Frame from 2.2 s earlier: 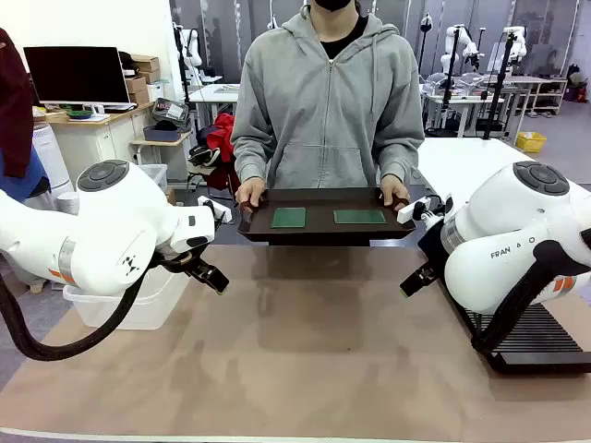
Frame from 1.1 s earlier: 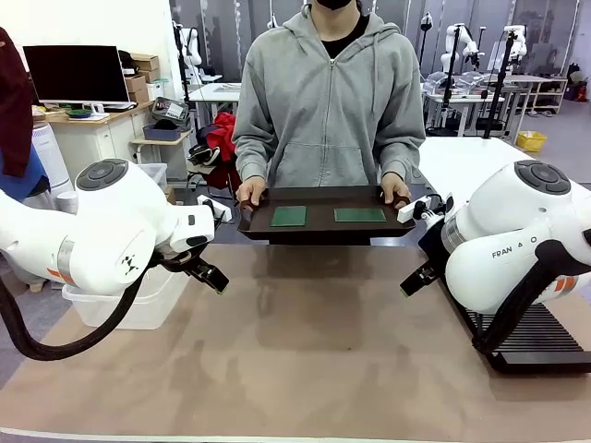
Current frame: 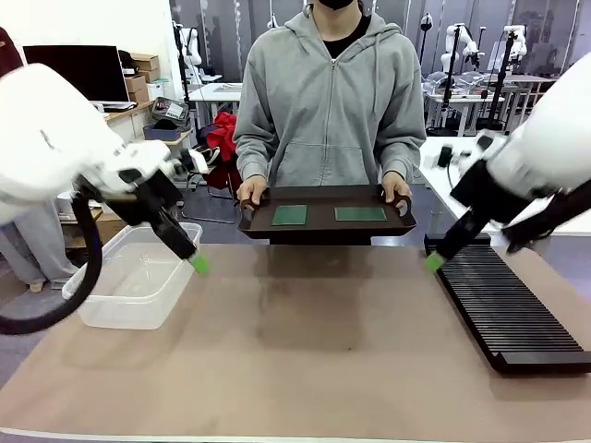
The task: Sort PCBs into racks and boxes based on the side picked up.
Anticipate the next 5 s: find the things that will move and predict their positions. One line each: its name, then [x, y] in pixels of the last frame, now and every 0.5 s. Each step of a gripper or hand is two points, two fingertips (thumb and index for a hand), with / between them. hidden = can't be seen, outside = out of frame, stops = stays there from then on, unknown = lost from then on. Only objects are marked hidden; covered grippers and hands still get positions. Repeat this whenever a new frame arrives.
robot's left gripper: [206, 270]/[194, 252] [171, 210]/[161, 193] [161, 196]/[149, 178] [161, 195]/[150, 176] [142, 166]/[137, 148] [134, 147]/[128, 129] [136, 147]/[131, 128] [134, 144]/[127, 126] [134, 144]/[127, 126] [132, 138]/[125, 120] [129, 126]/[122, 109]
robot's right gripper: [448, 248]/[429, 267] [490, 183]/[477, 195] [502, 166]/[487, 176] [503, 162]/[489, 173] [538, 110]/[530, 127] [562, 89]/[551, 107] [561, 88]/[550, 106] [571, 86]/[560, 103] outside/[589, 88] outside outside

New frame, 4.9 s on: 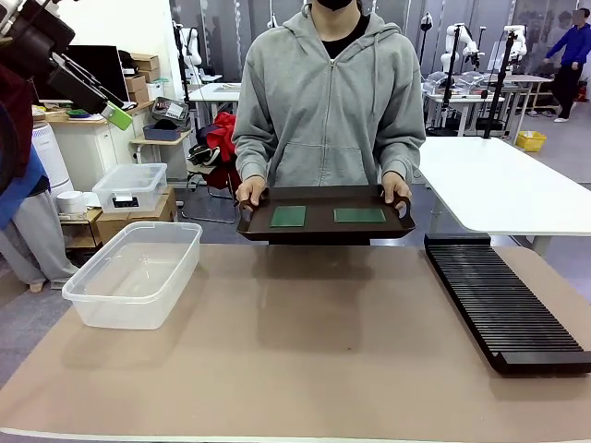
large green circuit board: [359, 215] [359, 215] [356, 217] [361, 204] [356, 203] [356, 203] [369, 147] [394, 125] [415, 139] [423, 141] [428, 146]
small green circuit board: [288, 216] [288, 216] [286, 215] [289, 205] [286, 203] [285, 201] [276, 201] [264, 202] [257, 205] [260, 209] [269, 211]
dark brown tray: [326, 213] [325, 213] [323, 213] [327, 202] [323, 200] [322, 199] [313, 197] [300, 198] [293, 200] [297, 204] [305, 208]
hand on the left: [255, 204]/[242, 206] [254, 204]/[242, 206] [253, 202]/[241, 204] [255, 195]/[245, 200] [253, 192]/[242, 196] [252, 190]/[241, 196] [245, 190]/[234, 195] [233, 191]/[221, 194] [224, 193]/[212, 196] [225, 197]/[213, 200] [235, 199]/[223, 201]
hand on the right: [388, 202]/[401, 206] [388, 201]/[401, 206] [391, 193]/[412, 204] [357, 190]/[360, 201] [359, 193]/[359, 202] [361, 194]/[364, 205] [375, 147]/[379, 156] [397, 125]/[404, 131] [411, 132]/[419, 140] [414, 134]/[422, 140] [419, 138]/[429, 140]

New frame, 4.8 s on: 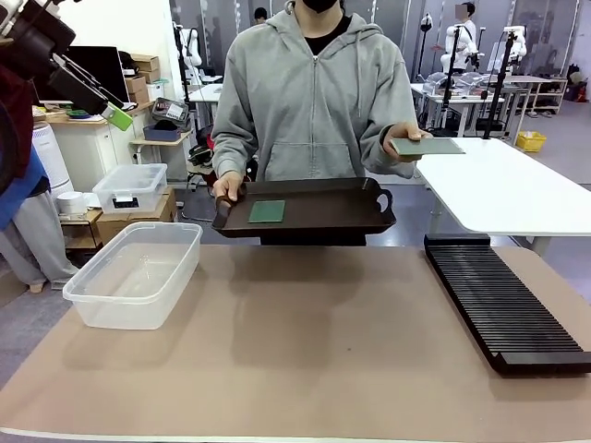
large green circuit board: [427, 146] [430, 147] [433, 149] [434, 150] [435, 150] [436, 150] [438, 152] [440, 152] [444, 146] stops
hand on the right: [417, 138]/[428, 139] [421, 139]/[431, 141] [424, 141]/[433, 143] [424, 142]/[434, 144] [424, 142]/[434, 144] [426, 142]/[435, 144] [429, 143]/[437, 145] [430, 143]/[438, 146] [433, 139]/[439, 142] [435, 134]/[440, 138] [435, 134]/[440, 138]
robot's right gripper: outside [589, 114]/[585, 102] [547, 162]/[544, 126] [516, 172]/[514, 132] [512, 173]/[513, 130] [470, 164]/[481, 118] [456, 163]/[465, 117] [449, 157]/[456, 125] [451, 147]/[454, 137] [454, 143]/[454, 142] [454, 143]/[454, 142]

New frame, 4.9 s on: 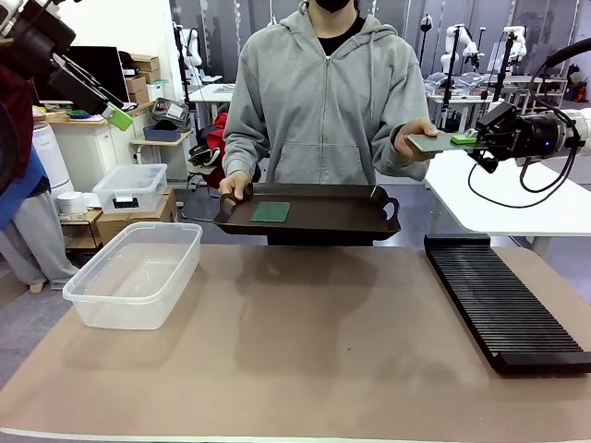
large green circuit board: [446, 142] [446, 142] [446, 141] [446, 141] [446, 141] [454, 143] [475, 148] [495, 153] [515, 159] [516, 179] [519, 209]
small green circuit board: [271, 211] [270, 212] [262, 212] [260, 212] [269, 207] [277, 203] [281, 202] [284, 202] stops
dark brown tray: [307, 210] [306, 211] [299, 211] [298, 208] [307, 204] [314, 201] [318, 201] [321, 200] stops
hand on the left: [239, 197]/[227, 199] [238, 198]/[226, 200] [230, 199]/[218, 201] [226, 199]/[214, 201] [235, 195]/[224, 198] [244, 191]/[233, 195] [247, 190]/[236, 195] [250, 189]/[239, 195] stops
hand on the right: [435, 134]/[440, 138] [435, 134]/[440, 138] [447, 117]/[444, 158] [442, 145]/[444, 166] [409, 177]/[415, 187] [386, 195]/[394, 202] [389, 194]/[397, 202] [392, 193]/[399, 202] stops
robot's right gripper: [454, 143]/[454, 141] [454, 143]/[454, 141] [454, 143]/[454, 141] [454, 143]/[454, 141] [454, 143]/[454, 141] [454, 143]/[454, 142] [472, 141]/[473, 140] [508, 157]/[508, 157] [531, 165]/[531, 164] [523, 169]/[524, 168] [529, 215]/[529, 215]

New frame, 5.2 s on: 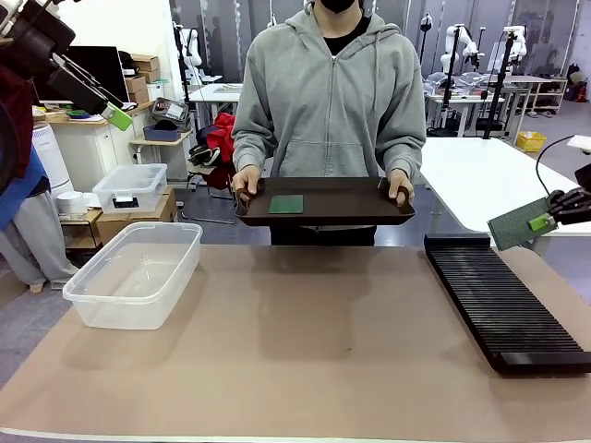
large green circuit board: [523, 224] [517, 234] [513, 234] [505, 235] [493, 240] [485, 245] [481, 249] [481, 251] [484, 258] stops
robot's right gripper: [530, 226]/[530, 226] [520, 237]/[520, 238] [521, 237]/[522, 237] [511, 236]/[511, 236] [499, 243]/[499, 243] [490, 247]/[491, 247] [486, 252]/[486, 253] [486, 253]/[487, 253] [488, 260]/[489, 260] stops

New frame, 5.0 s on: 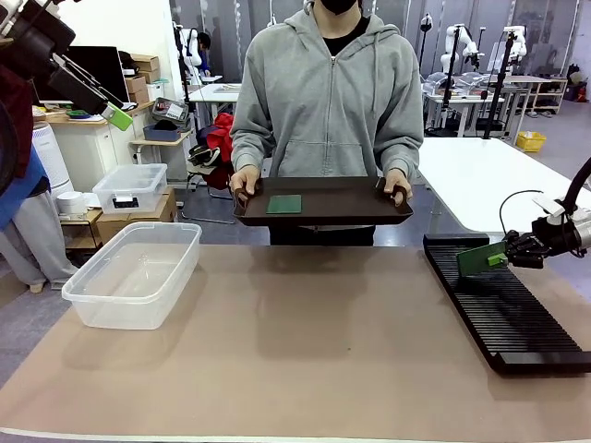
robot's right gripper: [488, 261]/[489, 261] [486, 262]/[486, 262] [484, 263]/[489, 268] [482, 263]/[495, 277] [485, 254]/[503, 273] [500, 235]/[517, 256] [505, 227]/[521, 249] [504, 231]/[520, 253] [502, 199]/[519, 220] [516, 158]/[530, 170] [550, 147]/[561, 155]

